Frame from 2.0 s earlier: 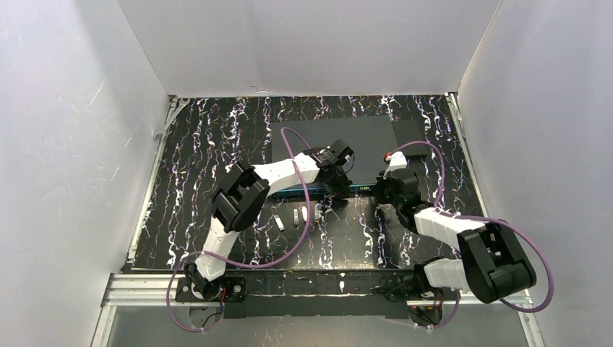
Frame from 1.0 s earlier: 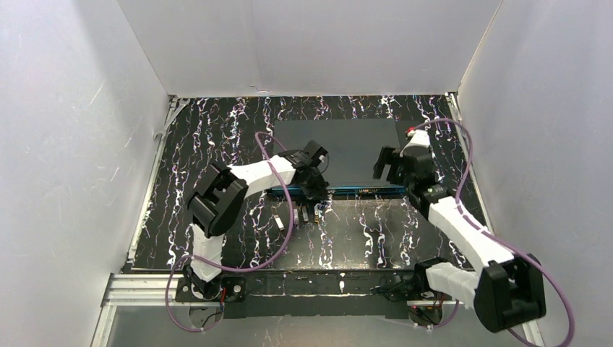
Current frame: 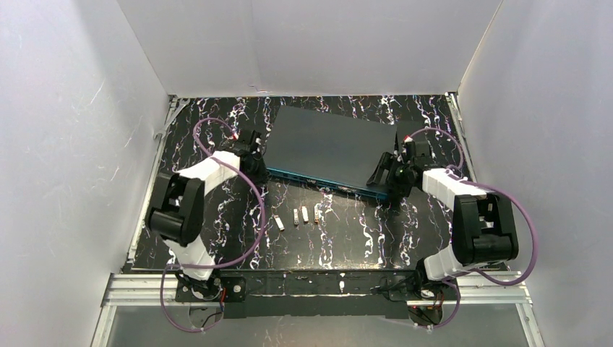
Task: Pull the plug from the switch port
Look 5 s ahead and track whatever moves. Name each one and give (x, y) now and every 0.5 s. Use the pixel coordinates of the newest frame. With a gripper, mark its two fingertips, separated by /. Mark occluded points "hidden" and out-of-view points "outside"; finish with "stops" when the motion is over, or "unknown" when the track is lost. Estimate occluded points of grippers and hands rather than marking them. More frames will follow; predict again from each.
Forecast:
dark network switch with blue front: (331, 151) (324, 152) (317, 153) stops
robot's left gripper: (264, 182)/(266, 181) (281, 191)/(293, 190) (303, 186)/(314, 189) (313, 192)/(320, 196) (314, 198)/(322, 202) (310, 199)/(322, 203) (314, 193)/(325, 196) (317, 197)/(327, 201) (315, 194)/(325, 199) (315, 193)/(322, 196) (318, 195)/(320, 196)
robot's right gripper: (367, 183)/(386, 192) (343, 198)/(360, 208) (336, 199)/(350, 211) (345, 191)/(360, 202) (346, 193)/(360, 203) stops

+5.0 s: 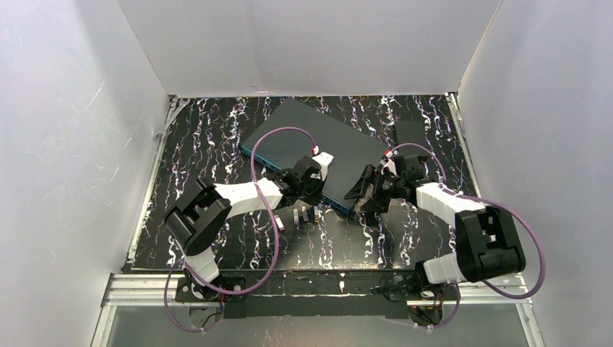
robot's left gripper: (318, 195)/(320, 196) (317, 194)/(319, 195) (310, 198)/(311, 198) (309, 200)/(311, 201) (313, 193)/(320, 197) (315, 195)/(322, 199) (315, 194)/(319, 196) (316, 194)/(318, 195) (314, 194)/(316, 195) (307, 202)/(307, 203) (308, 199)/(315, 203)
robot's right gripper: (346, 196)/(360, 207) (346, 194)/(361, 205) (344, 185)/(358, 197) stops

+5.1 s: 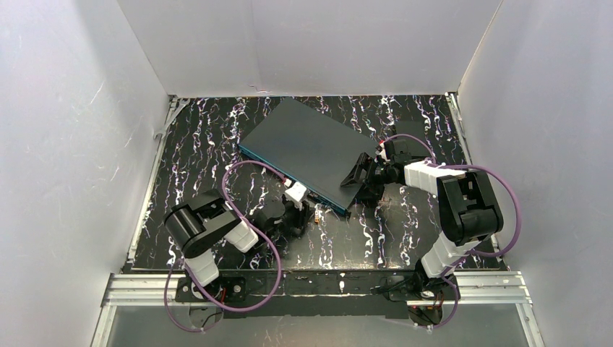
robot's left gripper: (309, 202)/(315, 207) (315, 193)/(321, 199) (313, 191)/(320, 197) (314, 191)/(320, 195) (318, 191)/(319, 192) (316, 192)/(318, 194) (310, 197)/(311, 198) (303, 201)/(305, 202) (299, 204)/(300, 205) (294, 199)/(302, 205) (282, 200)/(291, 205)
robot's right gripper: (342, 184)/(358, 196) (342, 184)/(357, 196) (342, 184)/(357, 196) (343, 184)/(357, 196) (344, 181)/(358, 193) (343, 181)/(358, 193) (343, 181)/(359, 193) (344, 181)/(358, 193) (345, 183)/(357, 191) (344, 181)/(360, 181) (334, 218)/(349, 209)

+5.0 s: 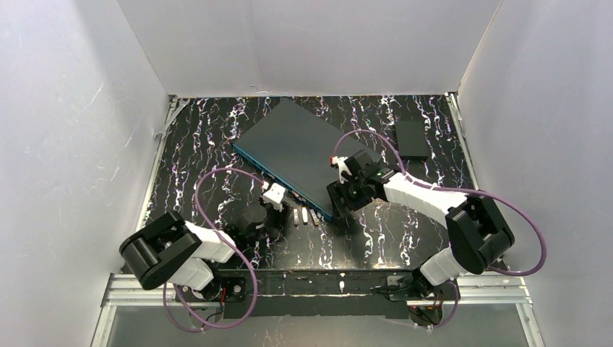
robot's left gripper: (283, 201)/(292, 206) (279, 199)/(289, 204) (287, 199)/(297, 206) (295, 196)/(308, 207) (298, 194)/(308, 203) (284, 197)/(296, 207) (283, 197)/(294, 204) (288, 196)/(298, 202) (299, 195)/(308, 204) (300, 197)/(309, 207) (297, 203)/(307, 213)
robot's right gripper: (334, 216)/(350, 208) (332, 223)/(341, 216) (336, 222)/(336, 222) stops

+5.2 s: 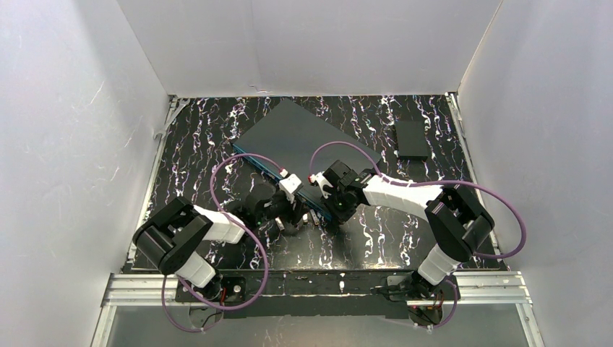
robot's left gripper: (301, 198)/(310, 208) (302, 196)/(311, 205) (303, 192)/(305, 193) (299, 196)/(300, 197) (296, 197)/(303, 203) (300, 189)/(309, 196) (302, 186)/(309, 192) (295, 189)/(303, 195) (296, 188)/(304, 194) (300, 183)/(308, 190) (307, 183)/(308, 184)
robot's right gripper: (336, 223)/(336, 223) (336, 223)/(336, 223) (333, 217)/(333, 217) (333, 217)/(333, 217) (334, 217)/(334, 217) (334, 217)/(334, 217) (334, 214)/(334, 214) (334, 213)/(334, 213) stops

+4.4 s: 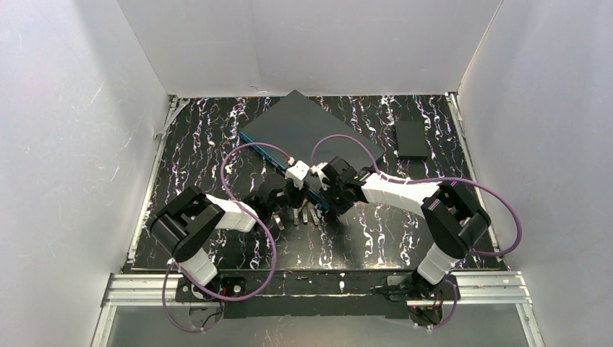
robot's left gripper: (300, 183)/(308, 190) (307, 183)/(308, 184) (300, 191)/(301, 192) (288, 193)/(296, 197) (280, 198)/(294, 196) (295, 195)/(303, 188) (298, 191)/(301, 184) (300, 187)/(302, 181) (302, 187)/(303, 182) stops

